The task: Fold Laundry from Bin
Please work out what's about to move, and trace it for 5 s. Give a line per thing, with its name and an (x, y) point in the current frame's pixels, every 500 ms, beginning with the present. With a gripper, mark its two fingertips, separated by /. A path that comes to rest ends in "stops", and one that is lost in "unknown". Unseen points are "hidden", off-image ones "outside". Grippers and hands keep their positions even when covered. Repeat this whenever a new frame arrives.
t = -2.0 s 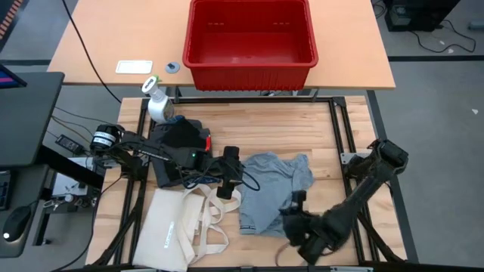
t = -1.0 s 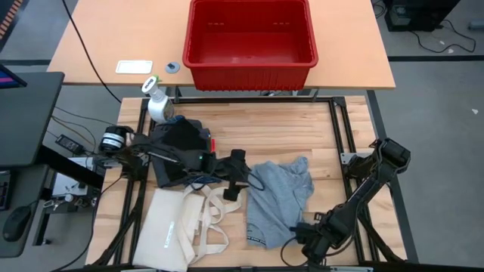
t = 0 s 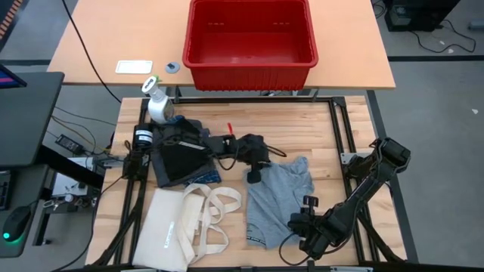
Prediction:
blue-grey shorts: (279, 202) (279, 201) (280, 200) (280, 200) (280, 200) (280, 200) (279, 200) (278, 200) (278, 199) (280, 195) (282, 191)
robot's left gripper: (269, 162)/(269, 167) (285, 156)/(285, 156) (286, 151)/(285, 163) (255, 168)/(252, 183) (250, 194)/(244, 208) (258, 200)/(253, 214) (252, 210)/(246, 223) (254, 207)/(247, 221) (259, 187)/(255, 202) (258, 186)/(252, 199) (250, 178)/(247, 191)
robot's right gripper: (296, 225)/(297, 217) (294, 224)/(296, 215) (295, 223)/(296, 215) (281, 222)/(283, 213) (271, 191)/(273, 185) (265, 176)/(266, 170) (274, 158)/(275, 155) (271, 163)/(272, 159) (278, 223)/(278, 219) (285, 233)/(285, 230) (299, 221)/(299, 220)

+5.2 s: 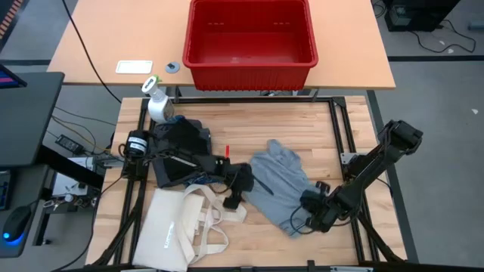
blue-grey shorts: (283, 190) (288, 189) (299, 191) (304, 193) (304, 193) (304, 193) (299, 194) (293, 195) (289, 195) (289, 198) (288, 201)
robot's left gripper: (250, 187)/(246, 200) (253, 196)/(247, 210) (251, 199)/(244, 213) (266, 199)/(260, 213) (275, 197)/(270, 210) (271, 199)/(266, 212) (265, 199)/(260, 212) (254, 198)/(249, 211) (259, 198)/(253, 212) (270, 168)/(267, 182) (267, 159)/(264, 172)
robot's right gripper: (305, 209)/(305, 208) (310, 198)/(310, 197) (340, 204)/(340, 203) (338, 209)/(342, 202) (299, 188)/(303, 180) (288, 168)/(292, 161) (286, 165)/(288, 159) (288, 199)/(290, 192) (279, 222)/(280, 214) (279, 228)/(280, 221) (282, 234)/(282, 226)

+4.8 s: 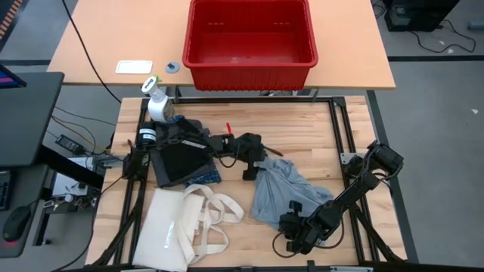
robot's left gripper: (268, 155)/(267, 168) (268, 182)/(262, 196) (264, 206)/(257, 219) (248, 203)/(242, 215) (262, 190)/(256, 204) (264, 162)/(261, 174) (266, 166)/(263, 179) (252, 161)/(251, 170) (247, 161)/(247, 170) (249, 166)/(248, 176) (256, 166)/(255, 176)
robot's right gripper: (280, 232)/(281, 225) (286, 225)/(287, 217) (309, 210)/(312, 204) (312, 201)/(315, 195) (299, 196)/(303, 190) (279, 172)/(284, 164) (273, 168)/(275, 160) (277, 167)/(277, 167) (274, 164)/(274, 163) (279, 199)/(279, 198) (280, 209)/(279, 203)

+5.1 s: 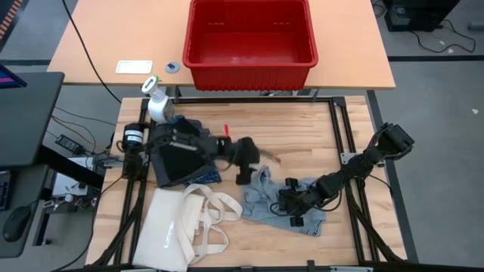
robot's left gripper: (256, 162)/(256, 171) (263, 165)/(264, 173) (265, 169)/(266, 174) (259, 190)/(259, 191) (249, 200)/(248, 201) (251, 212)/(243, 222) (242, 223)/(233, 232) (256, 212)/(249, 222) (267, 203)/(263, 212) (272, 220)/(267, 229) (267, 217)/(259, 226)
robot's right gripper: (280, 210)/(279, 202) (279, 208)/(279, 200) (279, 208)/(278, 200) (278, 205)/(278, 197) (279, 205)/(279, 197) (297, 199)/(298, 192) (291, 209)/(293, 200) (282, 201)/(285, 194) (301, 218)/(304, 211) (314, 180)/(317, 174) (313, 171)/(317, 165)

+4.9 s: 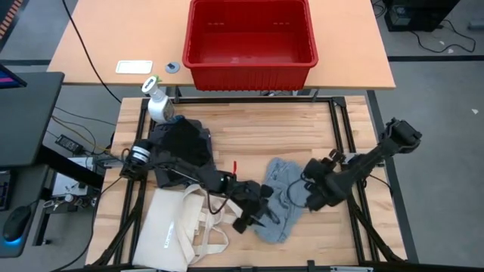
blue-grey shorts: (285, 198) (286, 198) (286, 198) (283, 203) (277, 209) (274, 209) (275, 205) (275, 204) stops
robot's left gripper: (275, 217)/(268, 227) (259, 215)/(251, 219) (260, 219)/(251, 222) (257, 229)/(256, 230) (258, 236)/(258, 236) (274, 196)/(274, 196) (274, 190)/(274, 190) (275, 179)/(273, 186) (267, 169)/(261, 185) (264, 202)/(255, 214) (266, 206)/(255, 211)
robot's right gripper: (317, 163)/(321, 158) (292, 202)/(295, 196) (289, 209)/(292, 203) (286, 222)/(287, 216) (281, 204)/(282, 200) (273, 221)/(274, 218) (294, 200)/(295, 199) (307, 210)/(308, 208) (306, 208)/(307, 206) (301, 203)/(302, 202) (300, 204)/(301, 202)

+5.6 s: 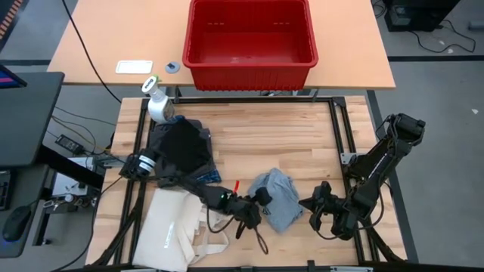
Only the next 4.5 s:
blue-grey shorts: (275, 199) (267, 188) (259, 176) (250, 165) (249, 165) (246, 164) (238, 159) (217, 149) (199, 140) (181, 131)
robot's left gripper: (272, 199)/(260, 207) (264, 193)/(262, 195) (252, 179)/(251, 180) (245, 160)/(244, 162) (242, 157)/(242, 160) (240, 163)/(240, 165) (239, 171)/(238, 174) (224, 159)/(223, 162) (194, 144)/(194, 147) (176, 131)/(176, 133)
robot's right gripper: (299, 203)/(300, 202) (293, 210)/(293, 210) (276, 211)/(276, 210) (266, 202)/(266, 200) (250, 209)/(250, 201) (241, 186)/(242, 183) (237, 165)/(238, 163) (211, 160)/(212, 157) (196, 146)/(196, 143) (173, 137)/(173, 134)

